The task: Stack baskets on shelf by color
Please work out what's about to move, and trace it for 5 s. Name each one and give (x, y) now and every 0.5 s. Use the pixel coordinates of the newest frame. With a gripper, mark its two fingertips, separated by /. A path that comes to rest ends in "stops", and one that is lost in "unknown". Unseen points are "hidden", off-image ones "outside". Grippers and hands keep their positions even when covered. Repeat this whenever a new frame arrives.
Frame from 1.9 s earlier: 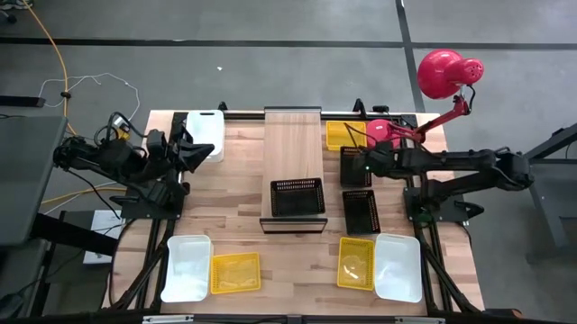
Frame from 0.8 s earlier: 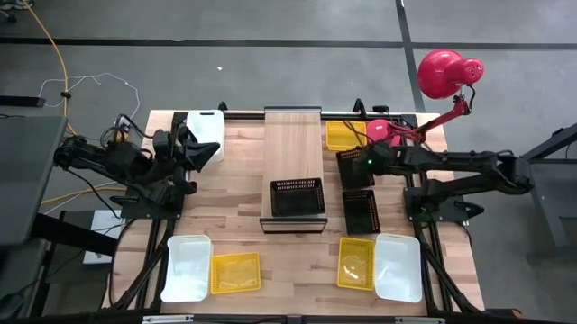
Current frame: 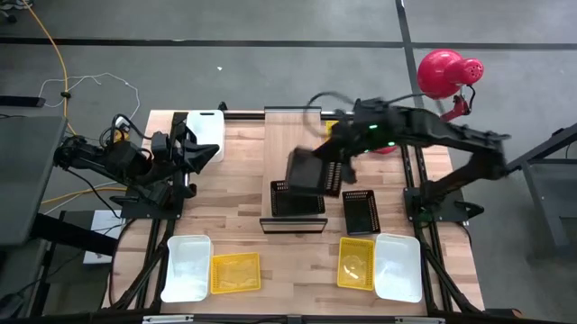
black mesh basket: (314, 173) (298, 193) stops
robot's left gripper: (218, 146)/(218, 146) (218, 146)/(218, 146) (218, 146)/(218, 146) (218, 146)/(218, 146) (218, 146)/(218, 146) (218, 144)/(218, 144) (219, 144)/(219, 144) (219, 144)/(219, 144) (219, 145)/(219, 145) (223, 166)/(223, 166) (242, 169)/(242, 169)
robot's right gripper: (313, 155)/(313, 155) (291, 178)/(291, 178) (297, 179)/(297, 179) (298, 182)/(297, 177) (314, 176)/(312, 167) (338, 192)/(339, 192) (327, 204)/(327, 204) (335, 200)/(335, 200) (373, 208)/(378, 205) (370, 213)/(381, 209) (371, 196)/(380, 194)

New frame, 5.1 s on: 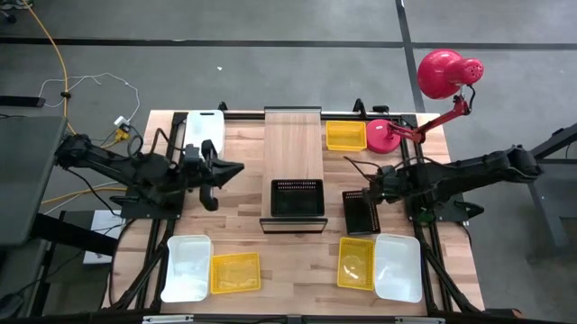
black mesh basket: (361, 212) (361, 212) (361, 212) (360, 209) (354, 195) (334, 164) (306, 193) (308, 193) (302, 196) stops
robot's left gripper: (244, 166)/(244, 166) (244, 154)/(244, 154) (243, 152)/(243, 152) (243, 152)/(243, 152) (242, 151)/(242, 151) (239, 146)/(239, 146) stops
robot's right gripper: (371, 199)/(380, 198) (369, 194)/(375, 193) (370, 196)/(374, 196) (367, 201)/(373, 200) (363, 170)/(363, 170) (330, 139)/(330, 139) (291, 175)/(291, 175) (292, 176)/(292, 175) (299, 180)/(298, 168) (340, 183)/(340, 177) (330, 201)/(330, 201)

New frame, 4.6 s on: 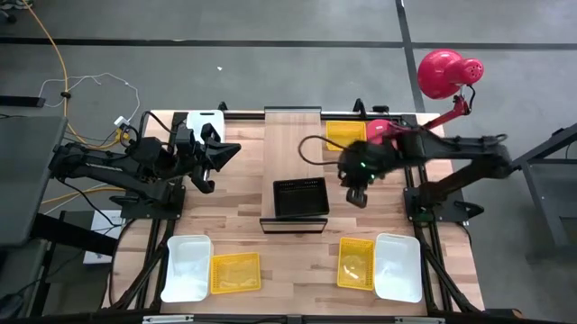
yellow mesh basket: (346, 135) (346, 135) (346, 135) (346, 135) (346, 135) (346, 136) (346, 129) (347, 118) (300, 131) (303, 150) (300, 151)
robot's right gripper: (341, 187)/(342, 184) (328, 203)/(328, 203) (327, 200)/(327, 200) (343, 180)/(346, 176) (344, 161)/(353, 151) (345, 155)/(352, 144) (356, 150)/(357, 149) (343, 142)/(343, 142) (313, 156)/(313, 156) (312, 168)/(312, 168) (311, 171)/(312, 167)

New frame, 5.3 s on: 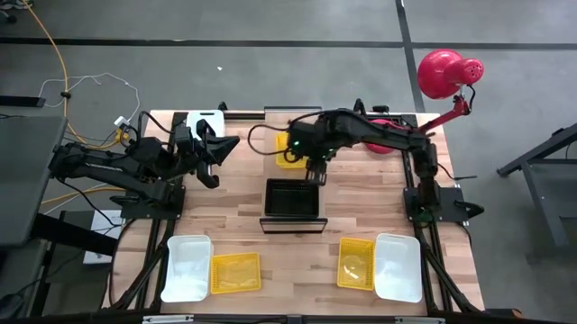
robot's left gripper: (239, 138)/(239, 138) (241, 143)/(241, 143) (241, 143)/(241, 143) (241, 142)/(241, 142) (240, 139)/(240, 139) (245, 156)/(245, 156) (243, 157)/(243, 157) (241, 149)/(241, 149) stops
robot's right gripper: (312, 165)/(313, 157) (331, 154)/(334, 147) (329, 140)/(329, 140) (321, 135)/(322, 135) (324, 135)/(324, 135) (326, 139)/(326, 139) (329, 166)/(329, 166) (362, 229)/(363, 229) (361, 247)/(362, 235) (357, 246)/(358, 235) (359, 245)/(359, 245)

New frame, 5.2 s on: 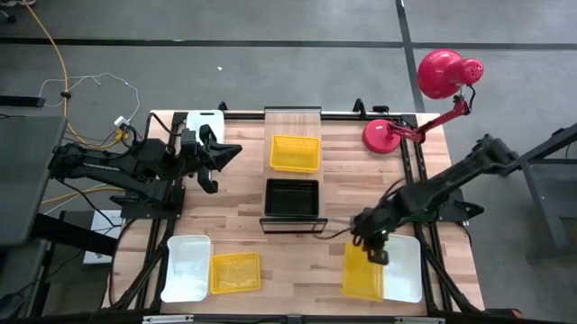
yellow mesh basket: (364, 272) (320, 156) (295, 138) (297, 145) (297, 152) stops
robot's left gripper: (241, 147)/(241, 147) (226, 148)/(226, 148) (228, 151)/(228, 151) (235, 158)/(235, 158) (237, 160)/(237, 160) (237, 161)/(237, 161) (238, 157)/(238, 157) (238, 155)/(238, 155) (238, 153)/(238, 153) (240, 156)/(240, 156) (241, 160)/(241, 160)
robot's right gripper: (364, 251)/(364, 251) (336, 148)/(336, 148) (313, 141)/(313, 141) (318, 149)/(318, 149) (315, 153)/(318, 154) (317, 146)/(327, 146) (328, 150)/(329, 150) (323, 148)/(323, 148) (337, 149)/(337, 149) (344, 166)/(344, 166) (347, 187)/(347, 187)

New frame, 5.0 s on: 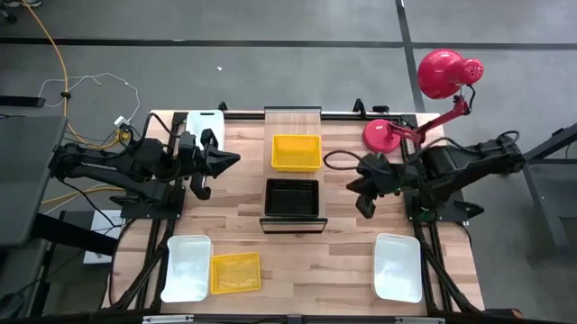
yellow mesh basket: (235, 273) (235, 273) (235, 273) (236, 273) (239, 272) (247, 271) (255, 271) (259, 270) stops
robot's left gripper: (240, 158)/(240, 158) (248, 225)/(248, 225) (236, 272)/(234, 274) (251, 273)/(251, 273) (265, 272)/(265, 272) (267, 274)/(267, 274) (232, 264)/(233, 265) (235, 260)/(243, 265) (234, 256)/(243, 259) (238, 256)/(247, 260) (242, 263)/(250, 267)
robot's right gripper: (347, 187)/(347, 187) (350, 187)/(350, 187) (351, 186)/(351, 186) (351, 185)/(351, 185) (352, 186)/(352, 186) (353, 187)/(353, 187) (353, 185)/(353, 185) (353, 180)/(353, 180) stops

